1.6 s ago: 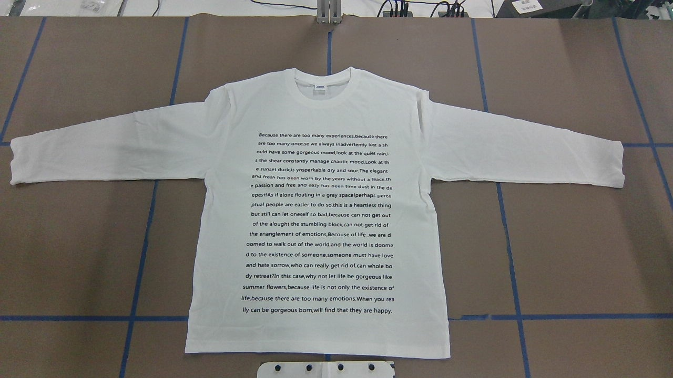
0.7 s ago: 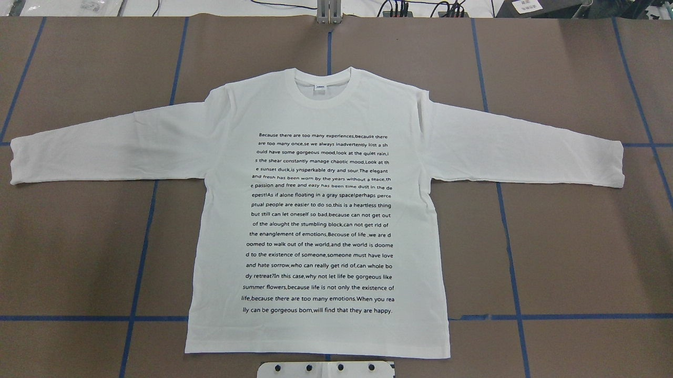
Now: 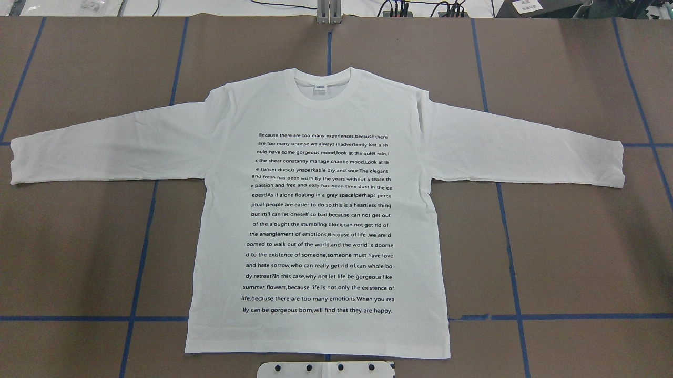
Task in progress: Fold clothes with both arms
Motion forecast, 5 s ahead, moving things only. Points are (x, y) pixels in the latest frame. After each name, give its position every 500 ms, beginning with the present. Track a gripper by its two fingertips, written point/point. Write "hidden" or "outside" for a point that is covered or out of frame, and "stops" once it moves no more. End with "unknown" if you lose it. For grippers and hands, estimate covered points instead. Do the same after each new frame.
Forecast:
robot's right gripper: outside (662, 148)/outside (633, 147)/(668, 144) (614, 150)/(648, 146) (608, 154)/(641, 149) (608, 156)/(642, 151) (609, 158)/(642, 153) (607, 161)/(640, 156) (610, 162)/(630, 159) (613, 158)/(620, 156) (610, 146)/(612, 146)

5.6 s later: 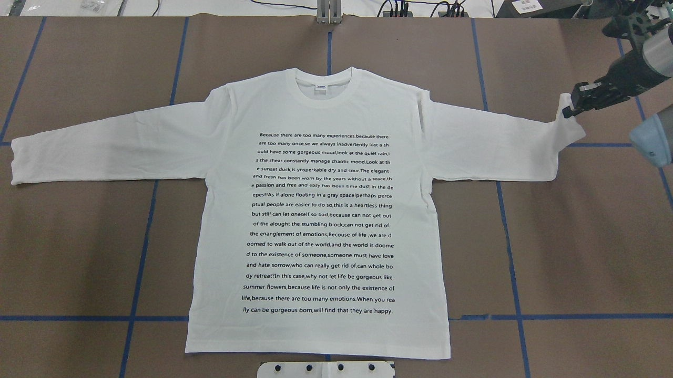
white long-sleeve printed shirt: (316, 204) (306, 205) (296, 207) stops
robot's left gripper: outside outside outside outside outside outside outside outside outside/(15, 160) outside/(31, 164) outside/(29, 159)
robot's right gripper: (566, 116)/(567, 116) (443, 97)/(444, 97) (329, 79)/(331, 79) (252, 102)/(254, 102) (244, 128)/(245, 128) (228, 156)/(231, 156) (210, 146)/(246, 148) (268, 134)/(309, 139) (342, 124)/(384, 123) (422, 114)/(465, 110) (433, 114)/(476, 110)

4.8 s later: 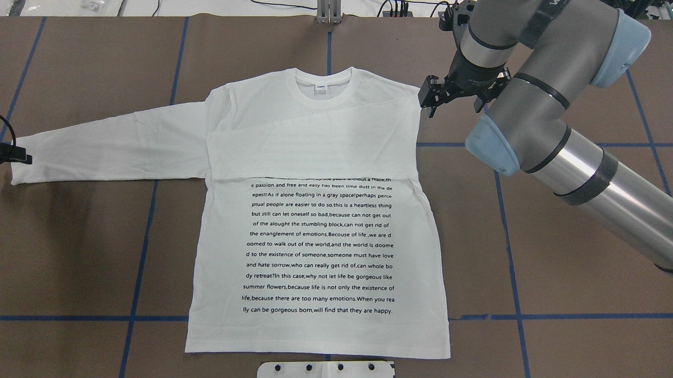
white long-sleeve printed shirt: (292, 209) (292, 209) (292, 209) (292, 209) (292, 209) (292, 209) (293, 209) (301, 211) (311, 213) (319, 216) (319, 217)
robot's left gripper: outside/(29, 161) outside/(32, 157) (4, 160)/(34, 158) (9, 161)/(33, 159) (11, 161)/(31, 160) (25, 157)/(27, 157) (41, 144)/(42, 144) (107, 112)/(108, 112) (227, 86)/(228, 86) (321, 74)/(322, 73) (343, 97)/(344, 97)
robot's right gripper: (431, 115)/(474, 110) (433, 114)/(476, 109) (433, 113)/(476, 109) (432, 113)/(476, 108) (433, 113)/(476, 108) (433, 113)/(477, 109) (447, 121)/(491, 116) (481, 139)/(525, 135) (528, 139)/(573, 134) (546, 139)/(591, 135) (547, 138)/(592, 134)

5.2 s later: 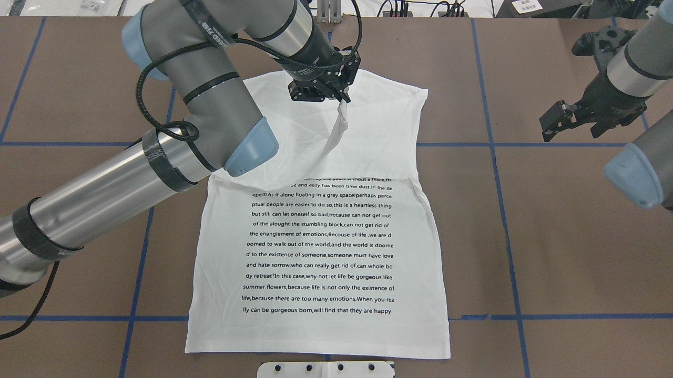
robot's left gripper: (345, 101)/(346, 100) (361, 135)/(362, 134) (376, 170)/(376, 169) (381, 184)/(389, 182) (352, 185)/(390, 172) (288, 184)/(326, 175) (218, 205)/(258, 199) (184, 218)/(226, 213) (182, 224)/(224, 219) stops
robot's right gripper: (546, 138)/(592, 134) (545, 137)/(590, 133) (546, 138)/(591, 134) (545, 138)/(590, 135) (539, 137)/(584, 135) (498, 159)/(542, 162) (468, 223)/(512, 228) (433, 298)/(476, 304) (431, 332)/(474, 337) (431, 342)/(471, 346) (430, 343)/(466, 347)

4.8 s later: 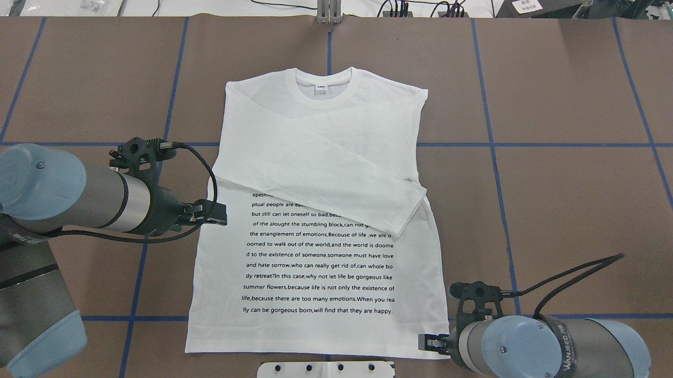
robot's left gripper: (183, 225)/(224, 220) (183, 225)/(224, 220) (183, 225)/(225, 220) (185, 225)/(227, 220) (186, 226)/(227, 221) (186, 226)/(227, 221) (183, 248)/(224, 242) (177, 313)/(217, 304) (182, 344)/(218, 335) (181, 347)/(214, 338) (181, 347)/(211, 339)
robot's right gripper: (430, 343)/(469, 347) (431, 345)/(464, 348) (436, 347)/(458, 350) (433, 350)/(452, 352) (434, 349)/(451, 351) (443, 349)/(445, 349) (435, 341)/(436, 341) (424, 330)/(425, 330) (424, 323)/(425, 323) stops

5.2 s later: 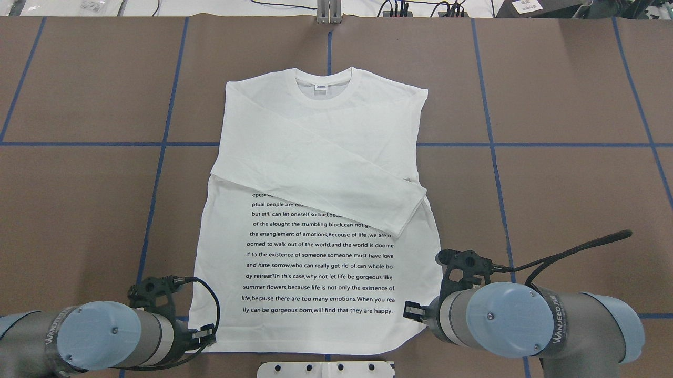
white long-sleeve printed shirt: (319, 218) (319, 218) (319, 218) (319, 222) (319, 227) (319, 247) (320, 251) (319, 235) (319, 213) (319, 190) (317, 179)
robot's left gripper: (183, 347)/(211, 339) (189, 346)/(208, 341) (197, 343)/(200, 342) (198, 346)/(199, 346) (197, 356)/(199, 356) outside outside (176, 288)/(177, 287) (187, 224)/(188, 224) (192, 168)/(193, 168) (197, 137)/(199, 137)
robot's right gripper: (425, 317)/(426, 318) (426, 314)/(428, 314) (426, 313)/(428, 313) (426, 308)/(427, 309) (446, 330)/(447, 330) (465, 364)/(466, 364) (475, 347)/(476, 348) (448, 253)/(449, 253) (436, 165)/(437, 165) (433, 122)/(434, 123) (426, 105)/(427, 105)

